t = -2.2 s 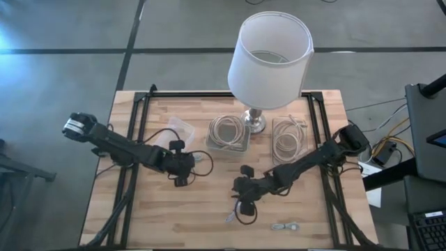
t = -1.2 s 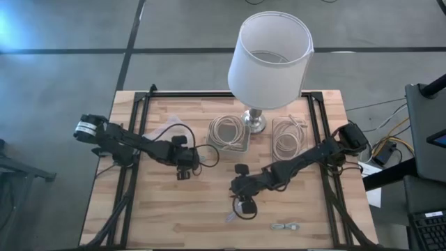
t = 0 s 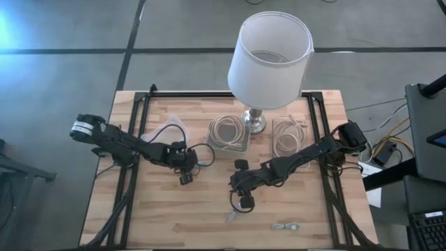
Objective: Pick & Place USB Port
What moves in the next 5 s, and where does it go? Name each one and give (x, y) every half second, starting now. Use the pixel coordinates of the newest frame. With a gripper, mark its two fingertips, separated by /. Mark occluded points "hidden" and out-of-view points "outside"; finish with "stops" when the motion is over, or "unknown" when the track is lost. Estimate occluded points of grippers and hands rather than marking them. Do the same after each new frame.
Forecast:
blue-gray bundled USB cable: (196, 163) (187, 150) (177, 138) (174, 138) (173, 143) hidden hidden hidden (172, 145) stops
lavender bundled USB cable: (234, 213) (234, 213) (234, 213) (234, 213) (234, 213) (235, 213) (236, 210) (233, 196) (222, 182) stops
robot's left gripper: (191, 164)/(192, 166) (198, 158)/(199, 160) (174, 135)/(174, 136) (167, 138)/(169, 140) (165, 138)/(169, 142) (175, 134)/(179, 138) (185, 137)/(188, 142) (200, 154)/(202, 160) (209, 170)/(209, 176) (215, 176)/(216, 182) (218, 179)/(218, 185)
robot's right gripper: (230, 191)/(229, 185) (230, 190)/(229, 185) (231, 191)/(230, 186) (228, 194)/(227, 190) (225, 196)/(223, 191) (236, 217)/(232, 209) (238, 215)/(235, 209) (229, 192)/(228, 190) (221, 180)/(221, 178) stops

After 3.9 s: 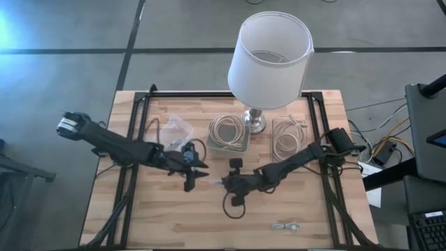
lavender bundled USB cable: (222, 182) (221, 181) (221, 179) (220, 178) (221, 178) (220, 178) (217, 176) (191, 148) (169, 140) (168, 138) hidden
robot's left gripper: (208, 167)/(208, 174) (215, 175)/(215, 181) (217, 179)/(217, 185) (217, 178)/(217, 184) (219, 178)/(219, 180) (219, 178)/(220, 180) (213, 175)/(213, 177) (186, 150)/(187, 151) (162, 137)/(163, 138) (162, 139)/(163, 140) (166, 136)/(168, 137)

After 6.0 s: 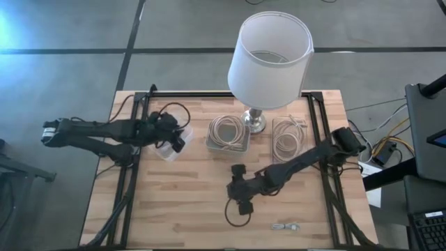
light gray bundled USB cable: (285, 227) (285, 227) hidden hidden (242, 196) (230, 191) (218, 171) stops
robot's left gripper: (179, 126)/(182, 130) (187, 130)/(189, 134) (189, 131)/(191, 134) (192, 129)/(194, 133) (200, 144)/(201, 148) (210, 169)/(210, 174) (218, 168)/(218, 172) (222, 169)/(223, 174) (222, 172)/(222, 177) stops
robot's right gripper: (229, 196)/(227, 187) (271, 223)/(270, 213) (285, 235)/(285, 227) (280, 224)/(280, 219) (247, 198)/(247, 196) (227, 189)/(227, 187) (218, 173)/(218, 171) stops

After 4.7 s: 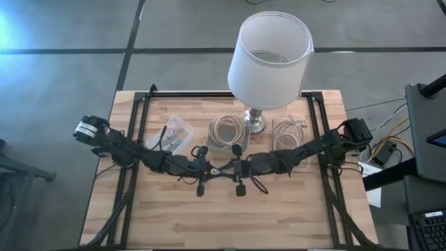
light gray bundled USB cable: (217, 172) (210, 169) (192, 156) (176, 143) hidden (169, 144) stops
robot's left gripper: (224, 173)/(224, 174) (218, 172)/(218, 172) (199, 154)/(199, 155) (168, 138)/(169, 139) (168, 140)/(169, 141) (169, 140)/(172, 143) (172, 134)/(176, 138) (172, 134)/(175, 140) (175, 160)/(174, 166) (171, 152)/(170, 158) (172, 146)/(172, 152)
robot's right gripper: (217, 174)/(217, 170) (218, 174)/(218, 166) (220, 174)/(220, 165) (220, 174)/(220, 165) (220, 174)/(220, 165) (220, 174)/(220, 165) (224, 174)/(223, 164) (260, 169)/(259, 159) (275, 171)/(271, 161) (281, 163)/(278, 154) (282, 163)/(279, 154)

